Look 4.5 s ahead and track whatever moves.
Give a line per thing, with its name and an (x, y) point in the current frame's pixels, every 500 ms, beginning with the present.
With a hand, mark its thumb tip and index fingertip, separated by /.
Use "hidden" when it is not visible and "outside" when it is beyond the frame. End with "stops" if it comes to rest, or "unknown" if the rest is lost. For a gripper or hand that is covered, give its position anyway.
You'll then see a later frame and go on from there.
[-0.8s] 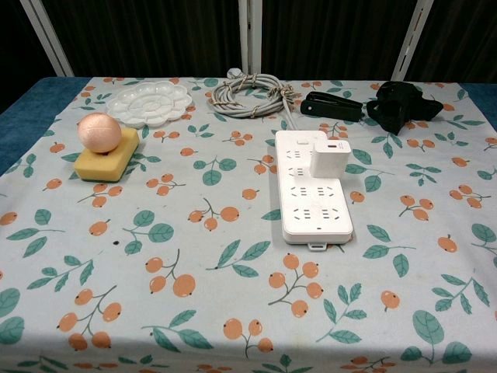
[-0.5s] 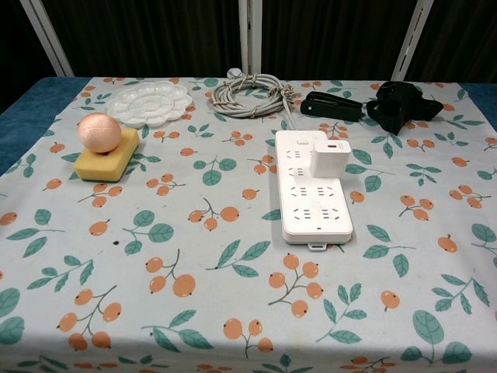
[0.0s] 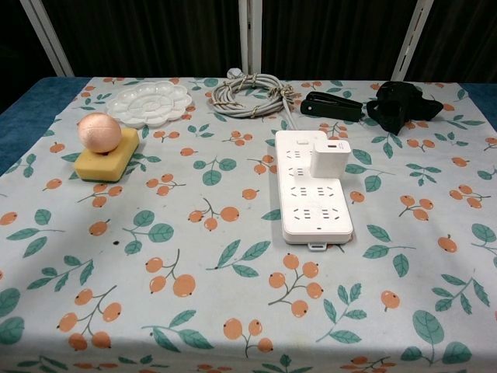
white charger plug: (330, 159) (330, 159) (330, 159) (331, 159) (331, 159) (336, 158) (342, 156) (348, 150) (376, 131) (409, 157)
left robot hand: outside (202, 256)/(293, 190) (243, 268)/(327, 213) (263, 274)/(341, 221) (267, 274)/(342, 220) (264, 274)/(339, 219) (263, 272)/(336, 215) (264, 269)/(335, 211) (255, 246)/(326, 182) (159, 159)/(201, 88)
right robot hand: outside (404, 134)/(359, 82) (359, 154)/(326, 117) (337, 168)/(304, 136) (331, 172)/(305, 148) (334, 172)/(316, 153) (341, 169)/(322, 149) (346, 163)/(327, 143) (373, 142)/(354, 123) (393, 154)/(366, 123)

